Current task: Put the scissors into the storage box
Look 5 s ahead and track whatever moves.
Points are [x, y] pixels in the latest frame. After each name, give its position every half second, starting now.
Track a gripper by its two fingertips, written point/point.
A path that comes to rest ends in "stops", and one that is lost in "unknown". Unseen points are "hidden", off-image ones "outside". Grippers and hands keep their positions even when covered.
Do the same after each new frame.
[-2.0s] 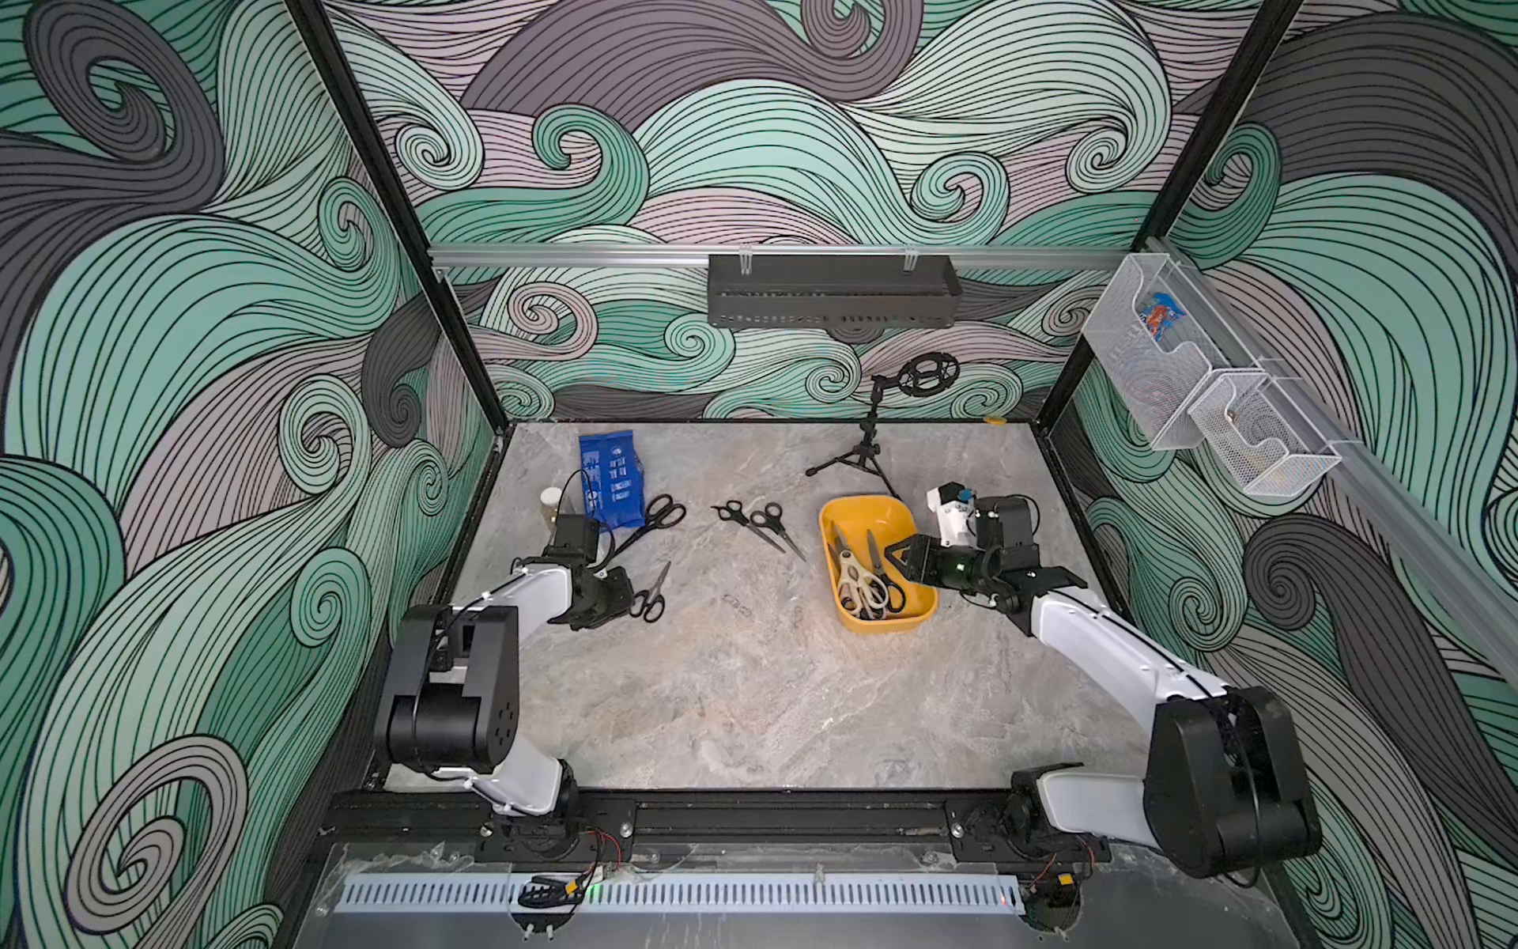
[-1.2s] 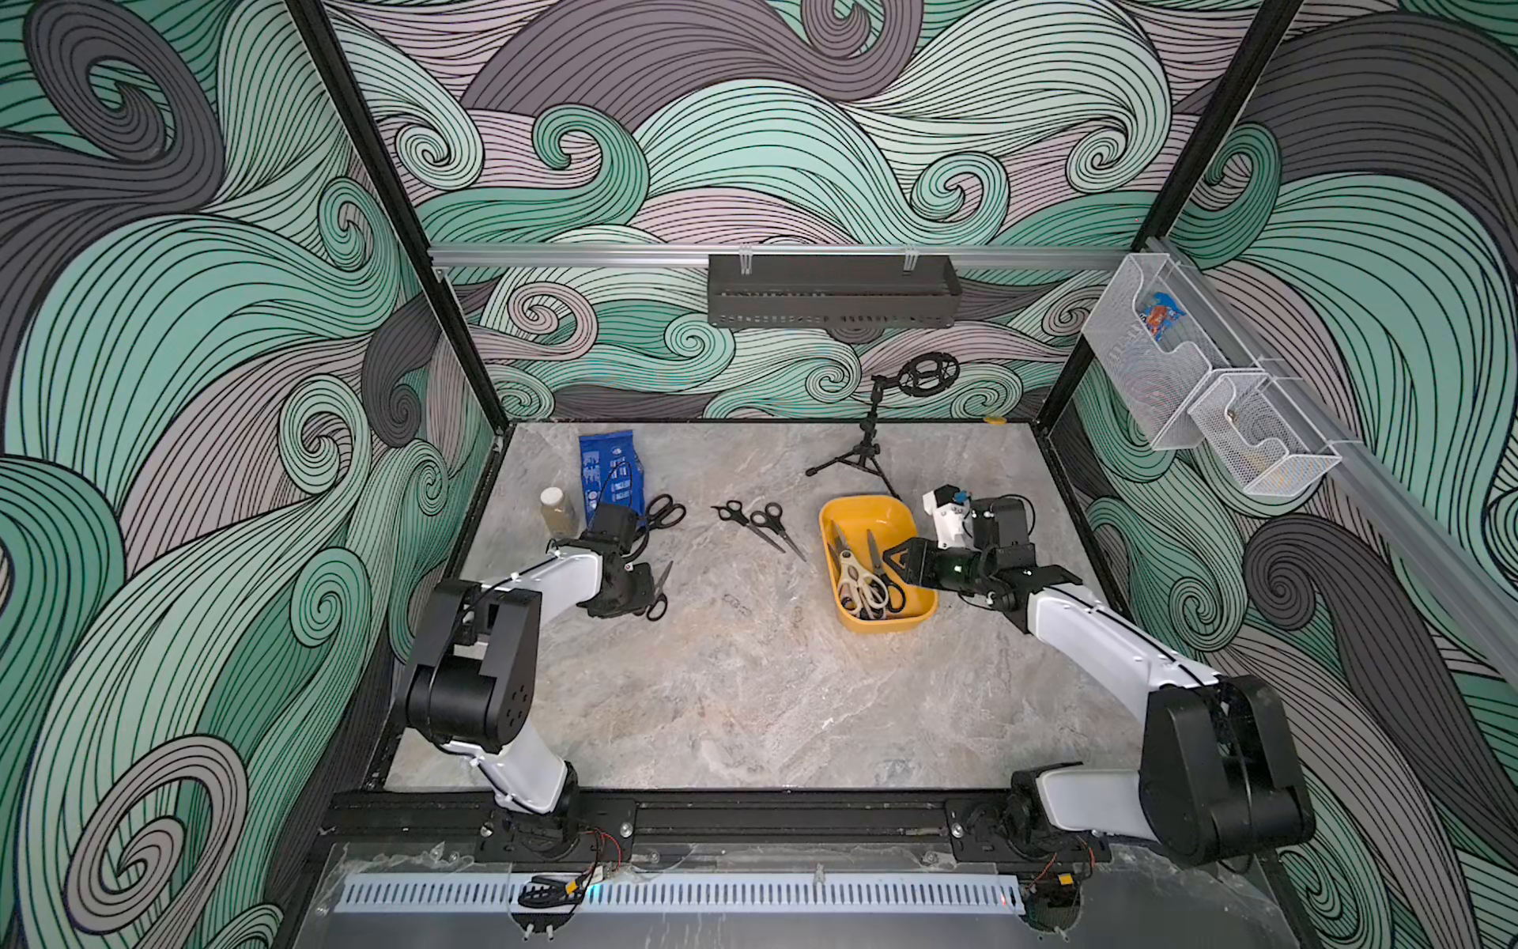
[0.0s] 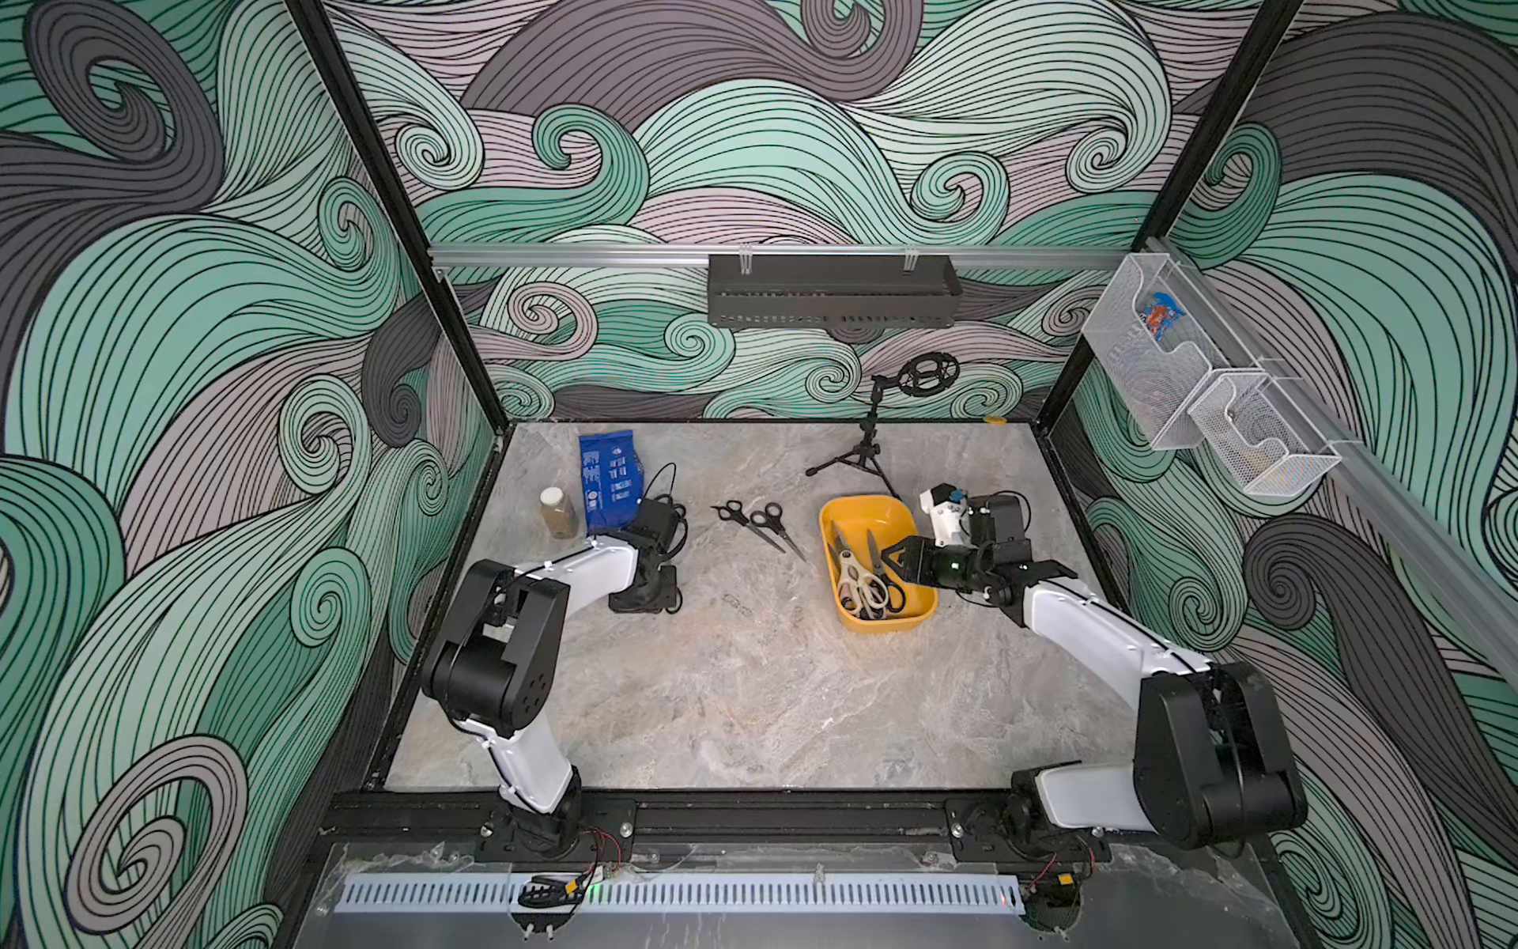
small black-handled scissors: [667, 591] [706, 565] [738, 568] [757, 574] [758, 574] [804, 555] [856, 546] [864, 582] stops
robot's left gripper: [649, 603]/[652, 603] [692, 582]/[694, 582] [725, 582]/[727, 581] [742, 591]/[745, 590] [741, 589]/[748, 587] [720, 578]/[739, 573] [675, 557]/[699, 549] [660, 564]/[681, 553] [653, 566]/[675, 555] [669, 514]/[679, 512] [658, 512]/[669, 510]
robot's right gripper: [881, 555]/[899, 559] [826, 553]/[842, 553] [773, 583]/[791, 580] [764, 577]/[777, 575] [767, 575]/[771, 574] [786, 563]/[789, 563] [871, 545]/[875, 545] [869, 579]/[874, 581] [867, 579]/[885, 583] [879, 548]/[899, 552] [875, 553]/[895, 557]

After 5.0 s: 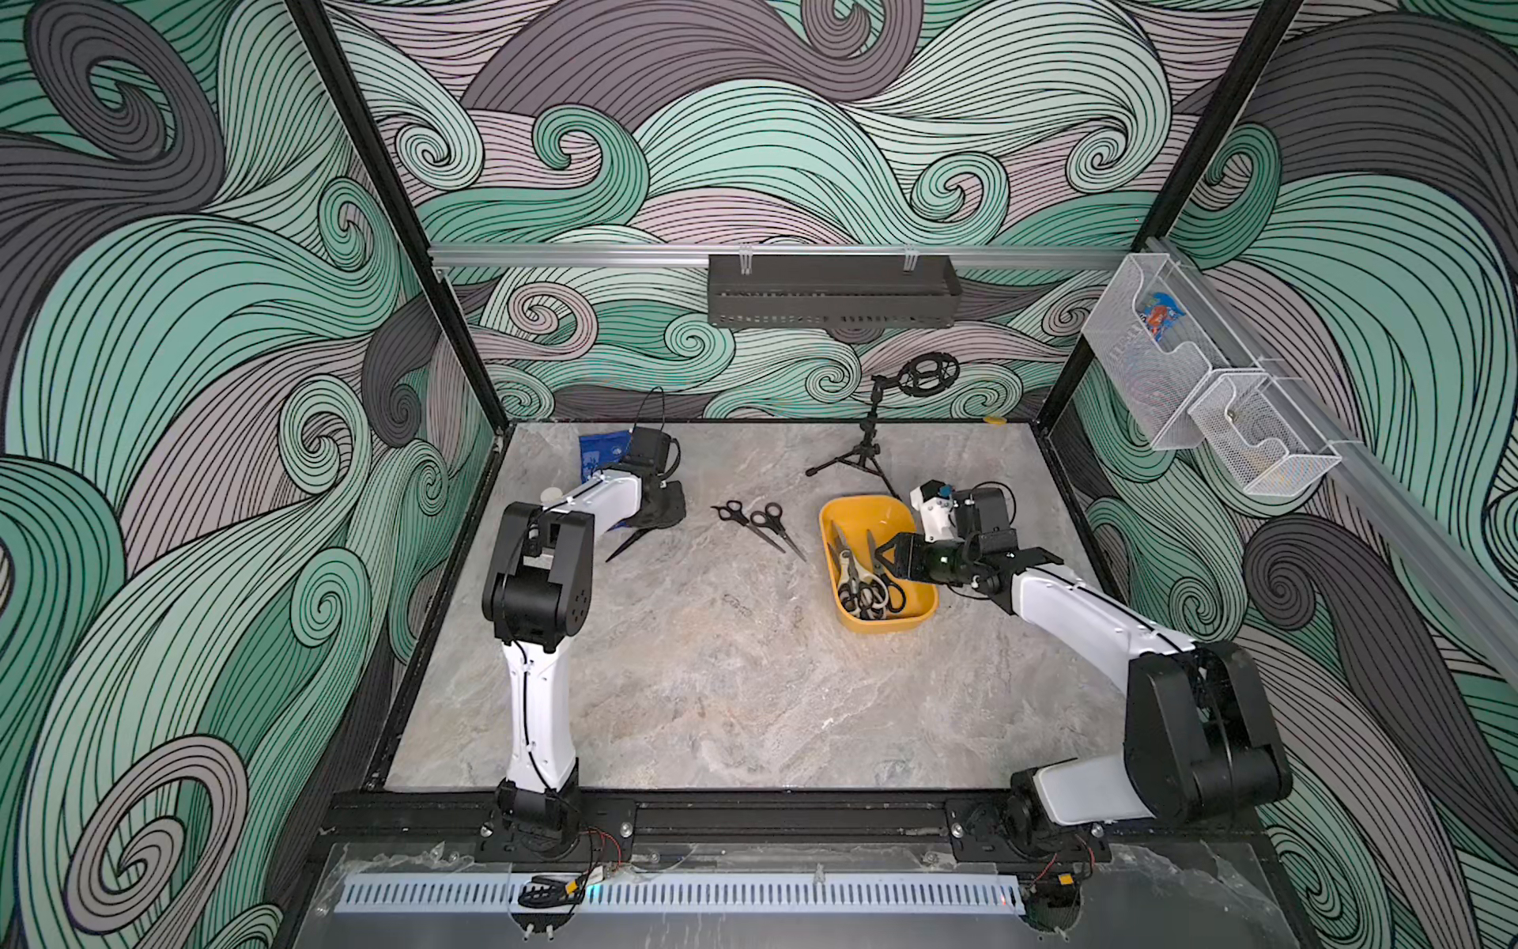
large black scissors: [648, 524] [648, 527] [652, 534] [676, 581] [677, 581] [678, 581] [680, 581] [687, 580] [701, 580] [724, 590] [756, 604]
robot's left gripper: [660, 514]/[671, 512] [656, 508]/[668, 506] [661, 517]/[674, 514] [684, 561]/[699, 557] [678, 528]/[697, 526] [669, 551]/[687, 550] [673, 563]/[691, 563] [680, 556]/[684, 556] [683, 556]/[686, 556] [709, 564]/[713, 563] [744, 582]/[747, 581]
robot's right gripper: [875, 554]/[896, 557] [867, 553]/[888, 557] [867, 553]/[887, 557] [869, 548]/[890, 551] [868, 548]/[889, 551] [868, 548]/[889, 551] [868, 549]/[889, 552] [868, 552]/[890, 555] [868, 553]/[890, 556] [823, 561]/[846, 560] [788, 583]/[809, 581]

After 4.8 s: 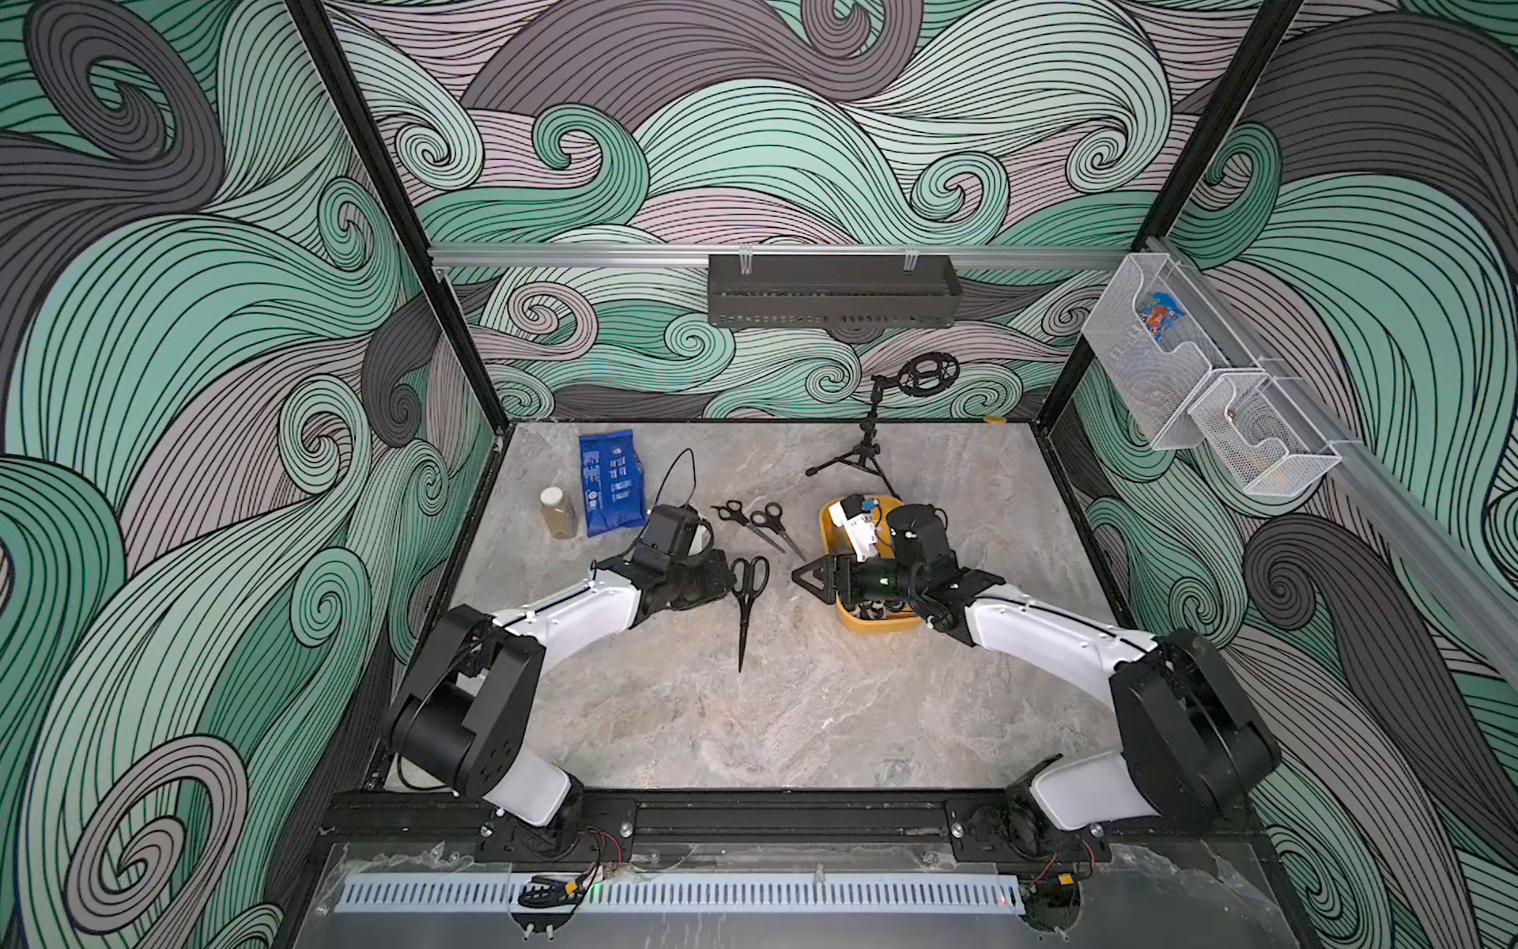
large black scissors: [747, 603] [768, 605] [777, 609] [788, 601] [818, 577] [889, 541] [887, 550] [882, 563] stops
robot's left gripper: [730, 581]/[734, 579] [753, 580]/[756, 579] [760, 586]/[764, 585] [750, 585]/[782, 577] [712, 544]/[747, 533] [644, 559]/[685, 533] [651, 565]/[692, 541] [660, 565]/[697, 548] [673, 550]/[708, 539] [716, 511]/[747, 502] [736, 511]/[763, 500]
robot's right gripper: [793, 575]/[814, 573] [784, 583]/[801, 581] [788, 581]/[795, 580] [790, 580]/[794, 580] [831, 549]/[835, 549] [913, 511]/[918, 513] [901, 529]/[906, 531] [883, 531]/[898, 537] [899, 502]/[920, 506] [892, 514]/[913, 518] [892, 514]/[913, 518]

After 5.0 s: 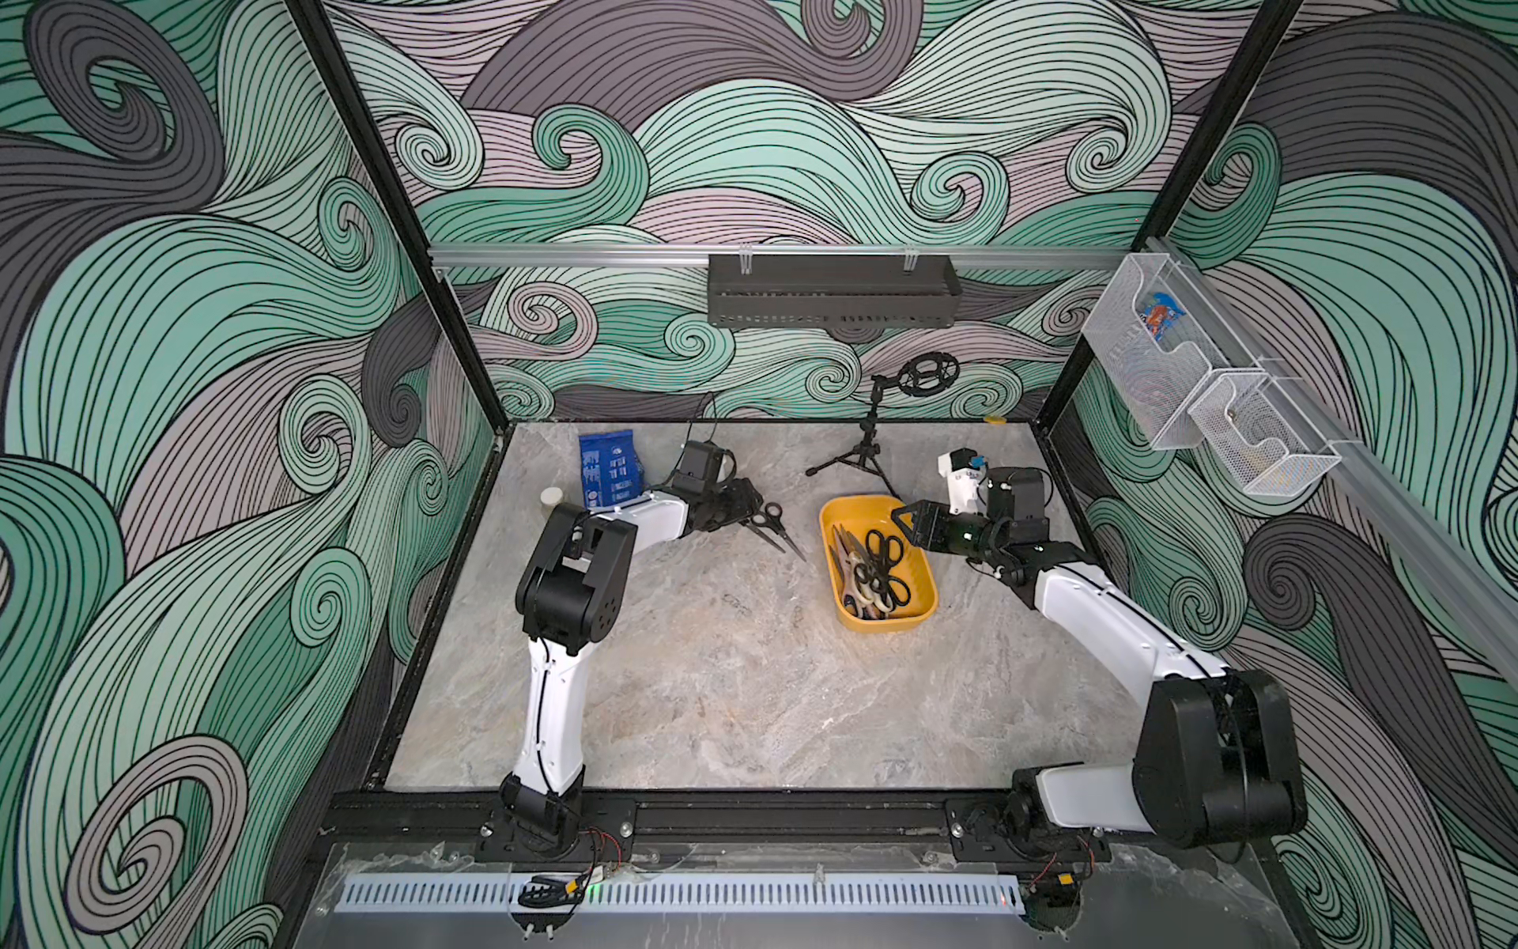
slim black barber scissors: [745, 522] [747, 524] [747, 524] [747, 525] [750, 527] [747, 530] [740, 540] [732, 561] [727, 573] [728, 576] [746, 574]
robot's left gripper: [735, 511]/[762, 500] [736, 521]/[762, 511] [717, 531]/[742, 523] [698, 513]/[721, 509] [701, 512]/[724, 509] [704, 511]/[727, 509] [704, 523]/[718, 524] [697, 559]/[709, 561] [706, 561]/[709, 562] [711, 561]/[712, 562] [731, 560]/[733, 560]
robot's right gripper: [892, 514]/[913, 518] [891, 515]/[911, 519] [891, 515]/[911, 519] [891, 516]/[911, 520] [889, 519]/[910, 523] [889, 519]/[910, 523] [889, 519]/[909, 523] [890, 516]/[911, 519] [890, 516]/[911, 519] [886, 515]/[907, 518] [823, 541]/[841, 541]

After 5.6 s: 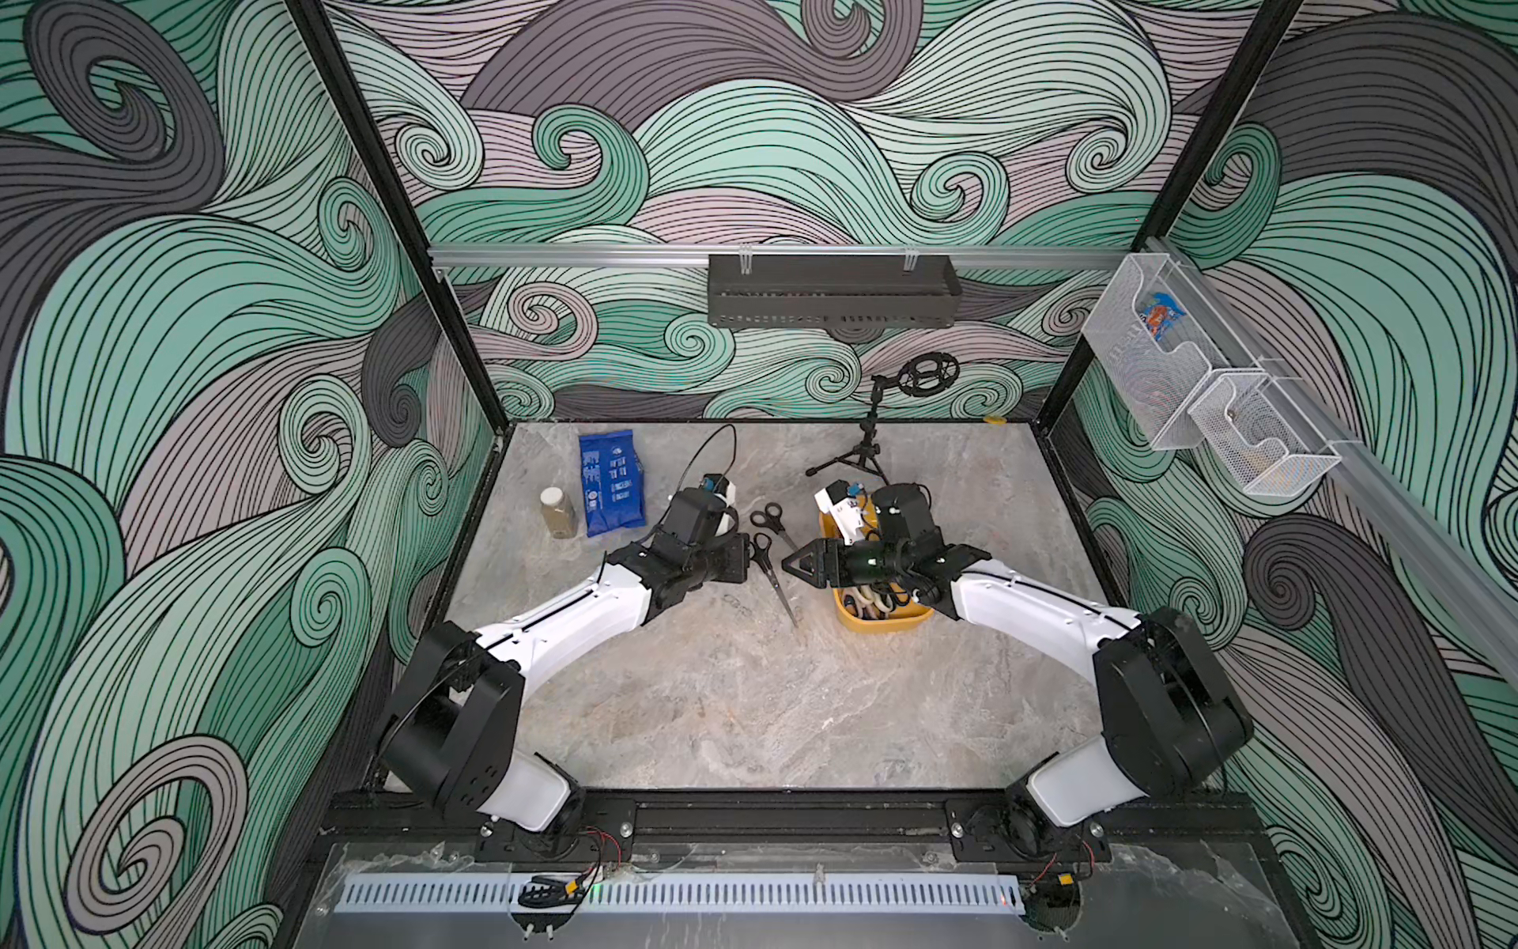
slim black barber scissors: [768, 572] [781, 578] [784, 580] [798, 569] [852, 549] [881, 561] stops
robot's left gripper: [744, 549]/[745, 549] [755, 554]/[756, 555] [758, 553]/[760, 553] [742, 548]/[773, 552] [717, 541]/[751, 541] [722, 562]/[754, 561] [733, 527]/[760, 525] [740, 525]/[760, 524] [743, 520]/[762, 519] [745, 512]/[757, 513] [746, 515]/[748, 516]
robot's right gripper: [782, 565]/[800, 564] [774, 567]/[788, 566] [778, 567]/[781, 567] [785, 561]/[787, 561] [873, 527]/[877, 527] [890, 559]/[897, 558] [868, 555]/[895, 549] [879, 527]/[909, 523] stops

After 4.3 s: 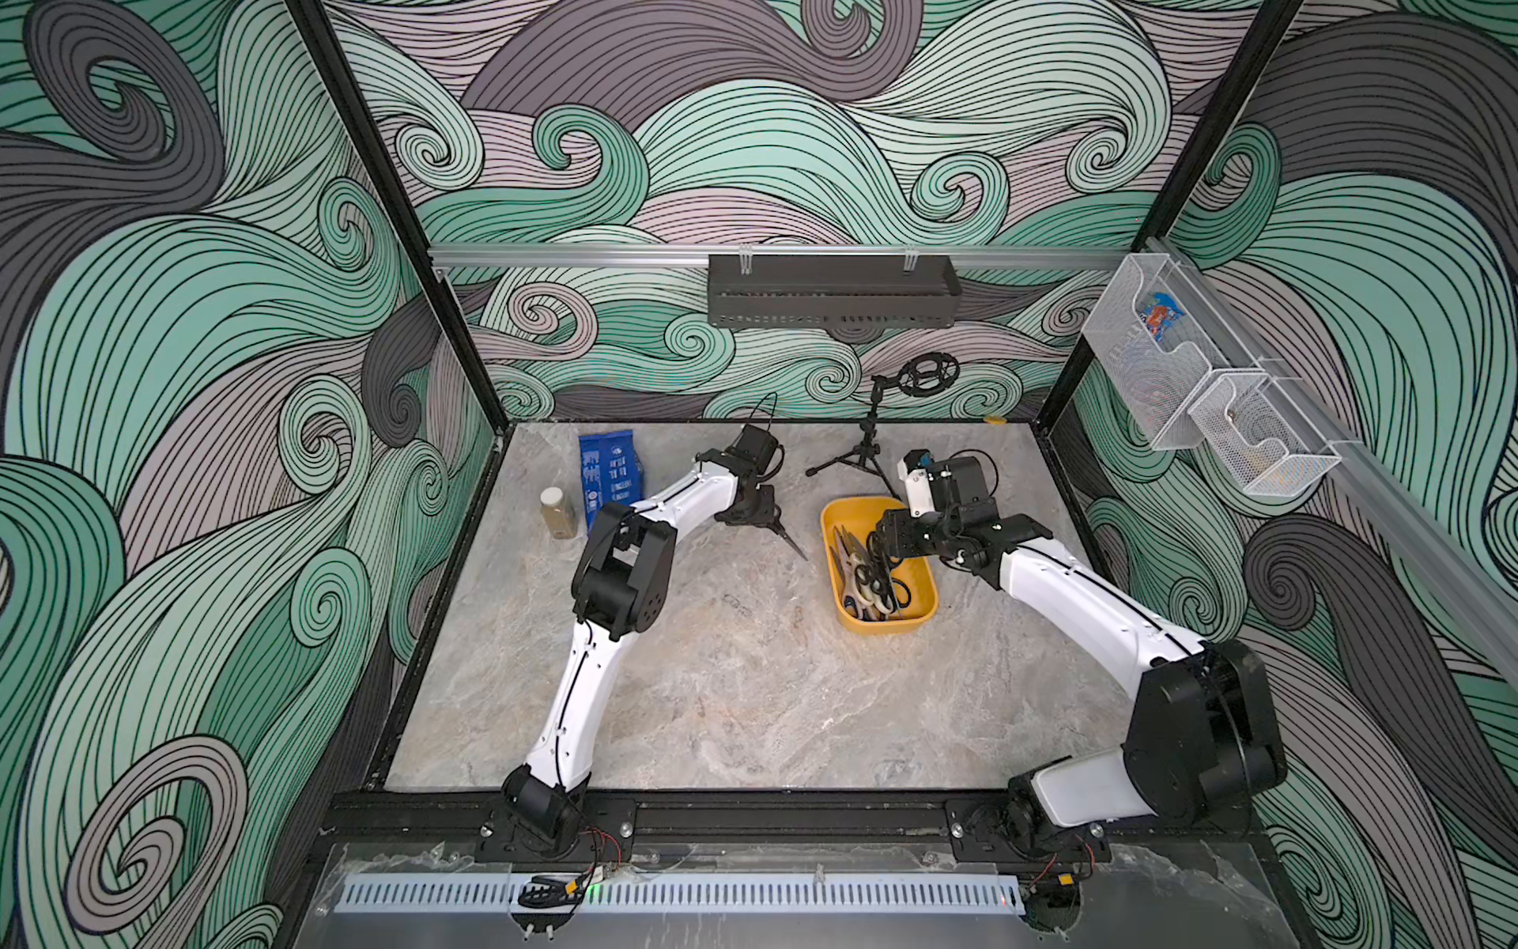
short black round-handled scissors: [776, 524] [772, 524] [765, 531] [757, 540] [754, 543] [754, 543] [754, 543] [742, 566] [735, 580] [736, 581] [753, 568]
robot's left gripper: [744, 516]/[759, 516] [744, 515]/[751, 517] [746, 514]/[748, 515] [731, 535]/[733, 535] [721, 515]/[741, 518] [727, 527]/[739, 528] [728, 531]/[740, 532] [722, 547]/[733, 549] [710, 573]/[721, 576] [715, 573]/[718, 574] [733, 556]/[736, 556]
robot's right gripper: [878, 528]/[908, 525] [880, 527]/[910, 525] [880, 526]/[911, 524] [868, 529]/[896, 527] [843, 545]/[869, 544] [844, 544]/[870, 543] [845, 544]/[871, 542] [846, 543]/[873, 541] [847, 542]/[873, 540] [850, 538]/[877, 536] [816, 542]/[838, 539]

